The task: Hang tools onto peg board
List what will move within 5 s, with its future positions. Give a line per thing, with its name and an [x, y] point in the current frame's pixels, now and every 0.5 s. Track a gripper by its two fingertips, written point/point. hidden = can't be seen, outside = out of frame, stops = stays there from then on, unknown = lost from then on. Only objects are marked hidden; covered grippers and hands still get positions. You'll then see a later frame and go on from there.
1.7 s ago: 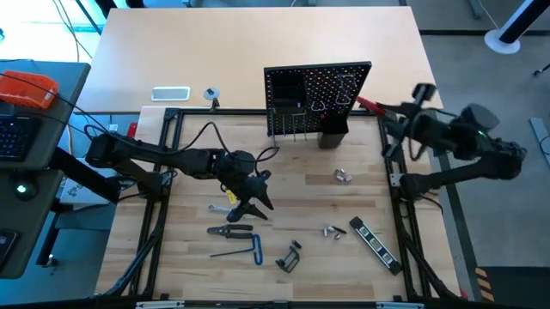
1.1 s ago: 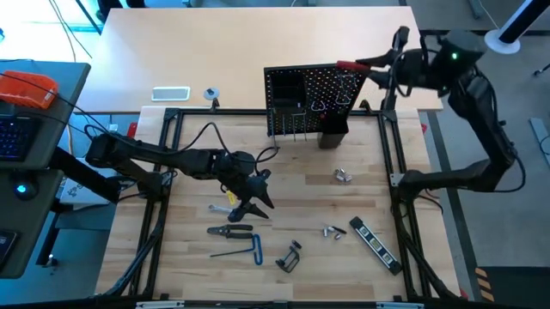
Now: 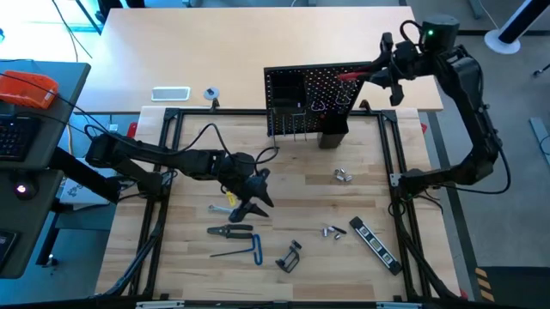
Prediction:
robot's left gripper: [273, 206]/[268, 215] [274, 205]/[269, 214] [275, 202]/[270, 211] [274, 203]/[270, 212] [274, 203]/[270, 212] [274, 203]/[270, 212] [274, 203]/[270, 212] [265, 197]/[262, 206] [247, 212]/[244, 221] [240, 247]/[236, 256] [243, 244]/[241, 253]
robot's right gripper: [356, 76]/[355, 73] [349, 79]/[349, 76] [353, 85]/[352, 82] [350, 83]/[350, 80] [350, 84]/[349, 81] [350, 84]/[349, 80] [356, 84]/[356, 76] [369, 93]/[369, 84] [374, 146]/[371, 137] [362, 164]/[359, 156] [354, 173]/[351, 165]

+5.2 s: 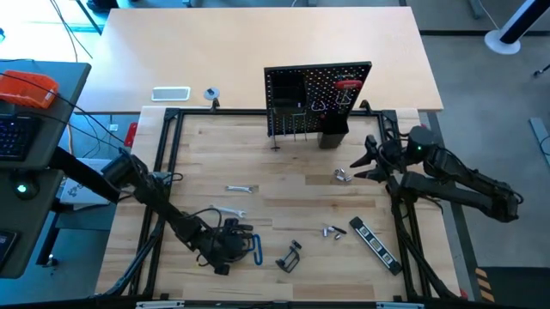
blue T-handle hex key: [242, 251] [249, 233] [256, 216] [261, 203] [265, 189] [266, 181] [265, 185] [263, 191] stops
black pliers: [230, 231] [232, 222] [234, 214] stops
robot's left gripper: [246, 243]/[245, 252] [258, 231]/[257, 231] [265, 213]/[265, 213] [269, 202]/[269, 202] [272, 185]/[272, 185] [274, 176]/[274, 176] [273, 174]/[273, 174] [273, 176]/[273, 177] [266, 188]/[266, 191] [259, 189]/[259, 197] [255, 196]/[255, 197]
robot's right gripper: [353, 176]/[350, 168] [351, 179]/[348, 171] [347, 187]/[344, 180] [327, 198]/[325, 189] [308, 194]/[308, 187] [295, 194]/[295, 188] [281, 191]/[282, 185] [281, 186]/[282, 182] [285, 195]/[288, 190] stops

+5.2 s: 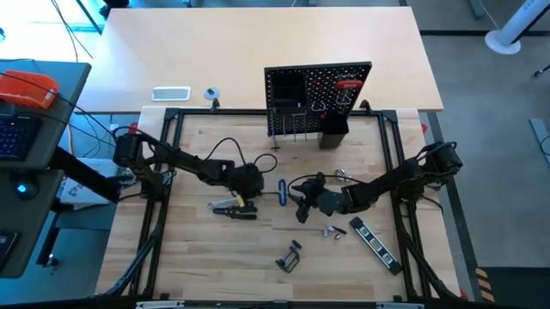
blue T-handle hex key: [266, 193] [267, 206] [269, 218] [266, 220] [265, 221] [265, 222] [266, 221] [265, 216] [301, 172] [337, 129] [362, 87]
robot's left gripper: [256, 196]/[256, 196] [262, 197]/[262, 197] [262, 217]/[262, 217] [260, 221]/[260, 221] [261, 220]/[261, 220] [260, 222]/[260, 222] [262, 221]/[262, 221] [263, 219]/[262, 220] [264, 205]/[258, 209] [257, 187]/[251, 194] [257, 189]/[252, 196]
robot's right gripper: [287, 194]/[291, 188] [295, 205]/[297, 195] [300, 224]/[299, 213] [299, 227]/[297, 213] [283, 229]/[281, 215] [280, 229]/[277, 217] [279, 226]/[278, 220] [278, 222]/[278, 221] [298, 209]/[298, 208] [345, 154]/[345, 153] [389, 85]/[390, 84]

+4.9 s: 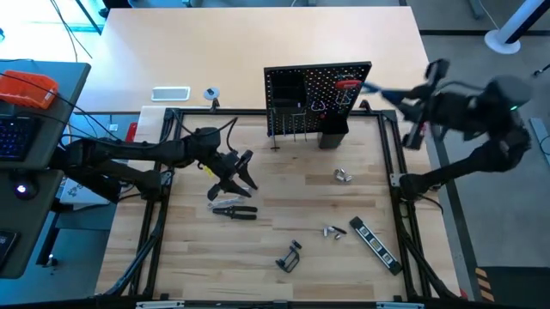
red T-handle hex key: [346, 90] [346, 90] [346, 90] [346, 90] [346, 90] [346, 90] [337, 117] [317, 161] [307, 170] [308, 173] [309, 175]
blue T-handle hex key: [365, 94] [349, 62] [352, 52] [361, 52] [362, 59] [355, 67] [351, 74] [349, 79] [348, 83] [348, 86] [348, 89]
robot's right gripper: [382, 95]/[383, 94] [370, 58]/[370, 57] [365, 45]/[365, 44] [376, 48]/[376, 47] [372, 51]/[372, 50] [363, 58]/[363, 57] [358, 69]/[358, 69] [356, 69]/[356, 68] [356, 72]/[356, 71] [354, 76]/[354, 76] [355, 85]/[355, 84]

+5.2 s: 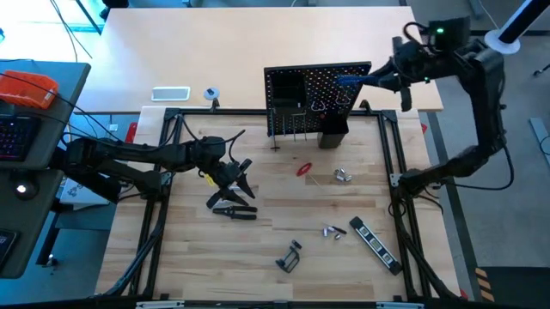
blue T-handle hex key: [348, 90] [364, 91] [384, 94] [409, 102] [428, 112] [429, 121] [403, 124] [349, 112] [345, 98] [346, 91] [345, 89]
robot's right gripper: [363, 82]/[363, 82] [378, 78]/[378, 77] [398, 85]/[398, 84] [420, 97]/[420, 96] [452, 112]/[452, 111] [468, 123]/[469, 122] [411, 128]/[411, 127] [366, 106]/[366, 105] [354, 90]/[354, 90] [358, 83]/[358, 83] [351, 81]/[351, 80]

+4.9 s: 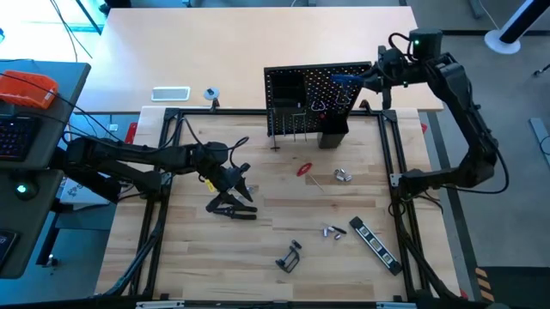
robot's right gripper: [351, 82]/[351, 81] [356, 82]/[356, 81] [356, 81]/[356, 80] [356, 83]/[356, 78] [356, 82]/[356, 77] [363, 83]/[363, 78] [362, 95]/[363, 89] [352, 93]/[353, 88] [348, 91]/[349, 86] [347, 88]/[349, 83] [360, 100]/[362, 95]

